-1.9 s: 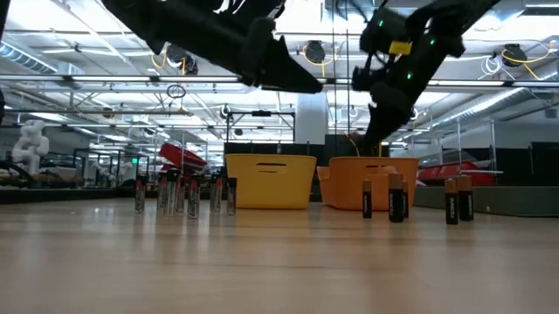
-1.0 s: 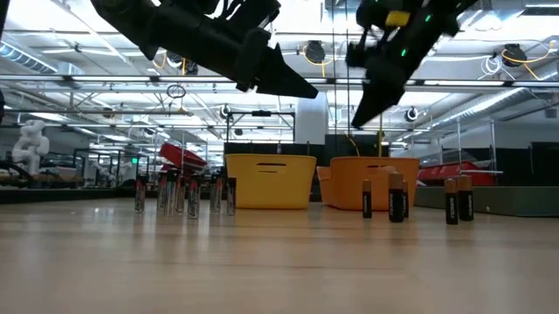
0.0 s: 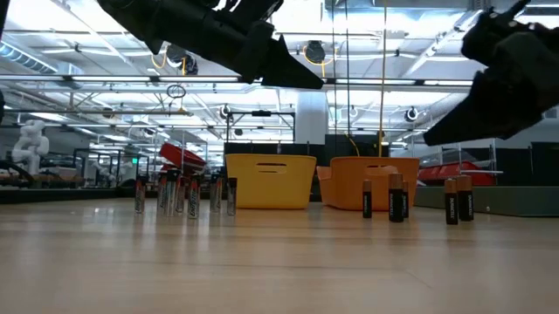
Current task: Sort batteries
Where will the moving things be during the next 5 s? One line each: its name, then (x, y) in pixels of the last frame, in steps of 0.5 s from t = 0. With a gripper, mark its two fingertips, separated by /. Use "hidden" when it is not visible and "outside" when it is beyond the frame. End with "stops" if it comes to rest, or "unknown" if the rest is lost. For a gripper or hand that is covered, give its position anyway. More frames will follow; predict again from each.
large black and copper battery: (466, 198) (466, 198) (466, 198) (465, 195) (449, 155) (401, 111) (378, 133) hidden hidden hidden hidden
robot's left gripper: (316, 83)/(320, 84) (317, 82)/(321, 82) (316, 84)/(321, 85) (315, 87)/(320, 87) (316, 87)/(321, 87) (320, 76)/(326, 74) (321, 73)/(326, 71) (318, 81)/(323, 80) (310, 96)/(315, 97) (308, 100)/(313, 101) (308, 100)/(313, 101)
robot's right gripper: (425, 139)/(426, 142) (436, 169)/(439, 170) (440, 169)/(443, 170) (449, 206)/(453, 206) (434, 156)/(435, 157) (390, 120)/(391, 120) (369, 144)/(372, 145) (363, 117)/(366, 120) (400, 90)/(397, 96) (440, 137)/(434, 146) (436, 168)/(431, 171)

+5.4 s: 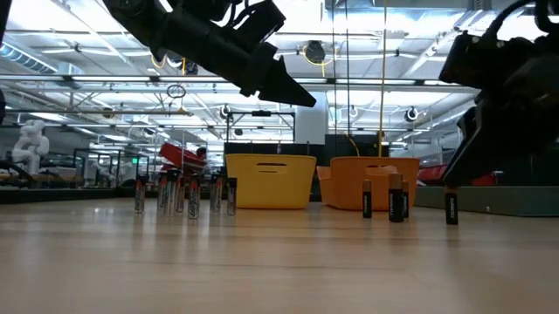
slim black and copper battery: (452, 201) (452, 201) (450, 202) (450, 202) (441, 147) (413, 114) (392, 117) hidden hidden hidden hidden
robot's left gripper: (308, 101)/(313, 103) (308, 100)/(313, 102) (308, 100)/(313, 102) (308, 100)/(313, 101) (309, 98)/(314, 100) (312, 94)/(317, 95) (314, 89)/(319, 90) (322, 73)/(327, 72) (322, 69)/(326, 65) (313, 80)/(320, 78) (293, 70)/(299, 67)
robot's right gripper: (445, 185)/(442, 185) (443, 190)/(442, 190) (443, 190)/(443, 190) (445, 191)/(445, 191) (446, 146)/(445, 146) (402, 89)/(402, 89) (396, 116)/(396, 116) (381, 133)/(381, 133) (377, 150)/(381, 147) (361, 122)/(363, 121) (362, 92)/(364, 93)

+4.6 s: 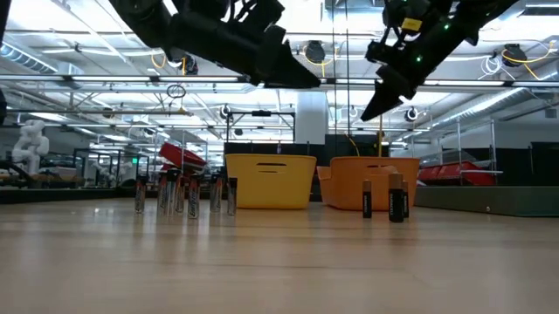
robot's left gripper: (311, 83)/(318, 81) (293, 69)/(298, 67) (294, 64)/(299, 60) (291, 72)/(296, 69) (295, 28)/(301, 15) (252, 53)/(251, 47) (253, 53)/(251, 47) (253, 54)/(250, 49) (253, 53)/(250, 49) (254, 64)/(254, 60) (259, 70)/(260, 69)
robot's right gripper: (361, 119)/(364, 119) (362, 91)/(364, 92) (369, 84)/(371, 85) (377, 70)/(378, 76) (369, 42)/(370, 50) (425, 58)/(421, 67) (404, 144)/(405, 143) (389, 190)/(396, 185) (372, 220)/(379, 218) (378, 217)/(379, 216) (352, 72)/(354, 73)

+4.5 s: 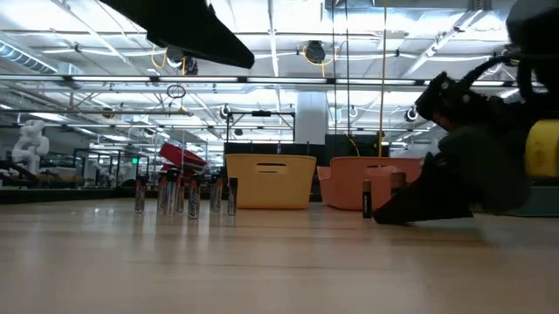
slim black and copper battery: hidden hidden hidden (404, 199) (404, 199) (404, 199) (404, 199) (403, 199) (392, 191) (373, 154) (366, 120)
robot's left gripper: (254, 64)/(254, 60) (259, 70)/(260, 69) (260, 80)/(247, 82) (263, 89)/(250, 85) (266, 89)/(259, 87) (268, 83)/(261, 80) (266, 81)/(259, 77) (268, 80)/(261, 76) stops
robot's right gripper: (378, 217)/(379, 216) (352, 72)/(354, 73) (360, 149)/(363, 150) (367, 118)/(372, 123) (384, 143)/(387, 145) (391, 182)/(394, 181) (397, 188)/(401, 187) (395, 187)/(397, 187) (395, 189)/(395, 189) (363, 122)/(364, 122) (357, 113)/(364, 116)

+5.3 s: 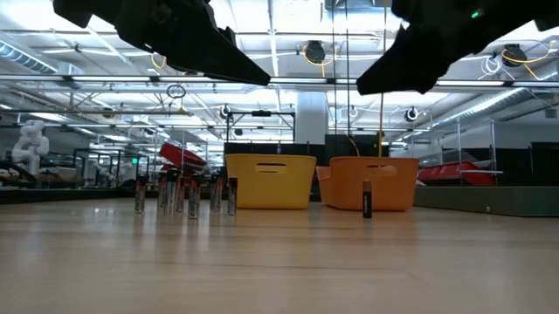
slim black and copper battery: (367, 199) (367, 199) (367, 199) (365, 188) (369, 143) hidden hidden hidden hidden hidden hidden
robot's left gripper: (269, 80)/(263, 76) (267, 82)/(261, 76) (267, 83)/(259, 78) (267, 83)/(260, 77) (267, 86)/(262, 78) (235, 132)/(227, 129) (184, 141)/(170, 144) (155, 150)/(145, 154) (131, 164)/(127, 168) (138, 184)/(142, 190) (139, 199)/(144, 204)
robot's right gripper: (356, 86)/(358, 92) (349, 150)/(351, 151) (350, 196)/(354, 194) (355, 213)/(356, 213) (357, 129)/(357, 129) (360, 153)/(364, 154) (364, 98)/(368, 99) (369, 70)/(371, 72) (365, 101)/(367, 103) (357, 87)/(359, 88) (357, 87)/(359, 88)

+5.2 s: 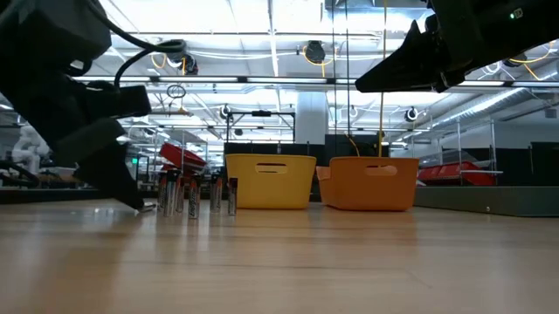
robot's left gripper: (136, 200)/(140, 205) (139, 201)/(147, 202) (142, 202)/(151, 204) (128, 212)/(135, 219) (119, 217)/(124, 225) (107, 204)/(110, 209) (137, 177)/(128, 181) (140, 186)/(133, 191) (140, 186)/(131, 192) (152, 186)/(144, 190) (167, 179)/(160, 182)

